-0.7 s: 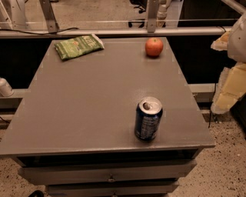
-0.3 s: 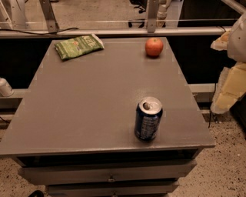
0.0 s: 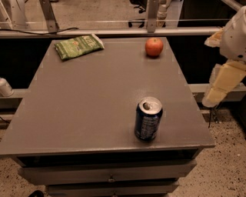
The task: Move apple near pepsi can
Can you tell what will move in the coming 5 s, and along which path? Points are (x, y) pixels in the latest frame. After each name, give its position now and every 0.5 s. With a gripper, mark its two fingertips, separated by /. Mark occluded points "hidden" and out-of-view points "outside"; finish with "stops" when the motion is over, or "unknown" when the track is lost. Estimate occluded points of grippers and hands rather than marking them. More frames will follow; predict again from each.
robot gripper: (206, 43)/(206, 104) (191, 36)/(186, 89) (180, 32)/(171, 77) (174, 30)/(160, 68) (170, 31)/(154, 63) (162, 33)/(146, 60) (159, 33)/(143, 57) (159, 32)/(144, 54) (156, 36)/(146, 53) (152, 40)/(148, 53) (150, 42)/(148, 55)

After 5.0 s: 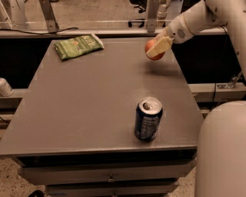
red apple: (155, 50) (162, 63) (170, 76) (175, 89) (175, 99) (176, 110) (172, 118) (168, 120) (165, 115) (169, 119) (169, 119)
blue pepsi can: (148, 119) (148, 119) (148, 119) (148, 119) (148, 119) (148, 119) (146, 120) (143, 121) stops
robot gripper: (150, 42)/(148, 55) (157, 53)/(157, 70) (163, 65)/(166, 85) (167, 76)/(173, 99) (166, 86)/(173, 111) (165, 96)/(174, 124) (161, 103)/(171, 133) (157, 104)/(167, 135) (155, 100)/(161, 130) (158, 89)/(171, 144) (164, 83)/(179, 144)

